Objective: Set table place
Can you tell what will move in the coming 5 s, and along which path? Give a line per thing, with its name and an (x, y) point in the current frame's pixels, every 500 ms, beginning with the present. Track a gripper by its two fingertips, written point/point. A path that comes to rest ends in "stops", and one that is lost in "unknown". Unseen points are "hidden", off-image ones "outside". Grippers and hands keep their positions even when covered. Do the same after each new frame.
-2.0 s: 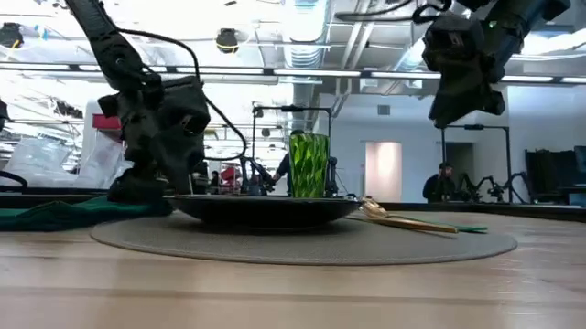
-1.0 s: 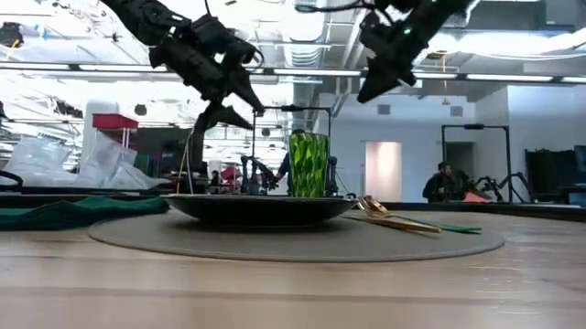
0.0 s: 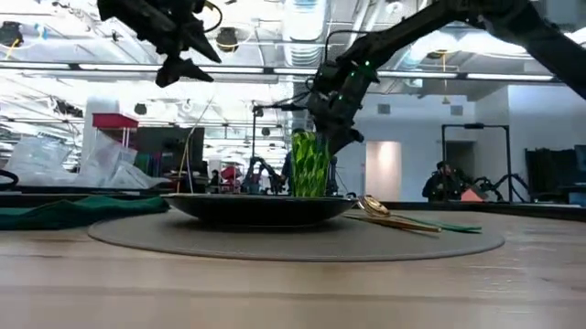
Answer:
green textured drinking glass: (309, 168) (345, 163) (390, 160) (396, 167) (391, 169) stops
left gripper: (214, 80)/(221, 62) (187, 93)/(197, 75) (175, 86)/(186, 68) (175, 86)/(186, 69) (175, 86)/(186, 69) (147, 92)/(163, 76) (91, 85)/(102, 80) outside outside outside outside
right gripper: (327, 158)/(318, 146) (361, 152)/(352, 144) (397, 151)/(392, 144) (401, 160)/(396, 154) (396, 160)/(393, 154) (387, 102)/(379, 94) (411, 43)/(402, 36) (435, 32)/(426, 26) (443, 38)/(433, 32) stops

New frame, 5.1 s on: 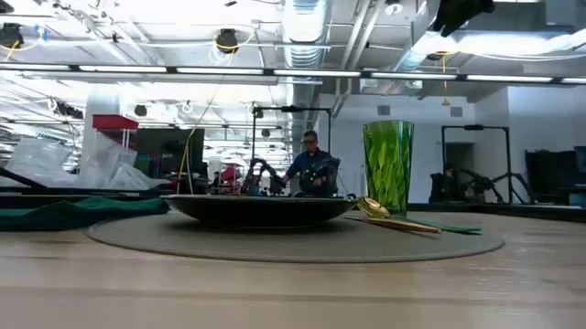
gold fork with green handle: hidden hidden hidden hidden hidden (81, 145) (74, 187) (77, 197) (82, 202) (86, 207) (86, 207)
left gripper: outside outside outside outside outside (85, 150)/(93, 150) (80, 191)/(88, 191) (83, 201)/(92, 201) (126, 148)/(141, 144) (171, 90)/(190, 83) (183, 81)/(189, 77)
right gripper: (444, 37)/(433, 32) (444, 36)/(432, 31) (442, 36)/(431, 30) (440, 34)/(430, 27) (439, 32)/(429, 23) (442, 34)/(434, 26) (449, 37)/(440, 28) (449, 37)/(441, 28) outside outside (468, 31)/(478, 10)

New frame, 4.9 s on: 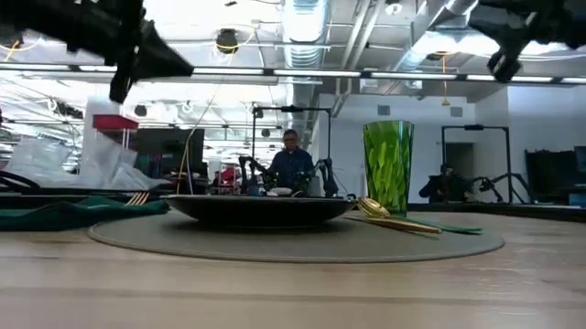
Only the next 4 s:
left gripper: (188, 73)/(194, 69) (163, 112)/(168, 107) (154, 115)/(159, 110) (149, 132)/(153, 128) (144, 146)/(148, 141) stops
right gripper: (468, 24)/(478, 3) (470, 61)/(481, 40) (464, 108)/(471, 93) (461, 111)/(467, 98) stops

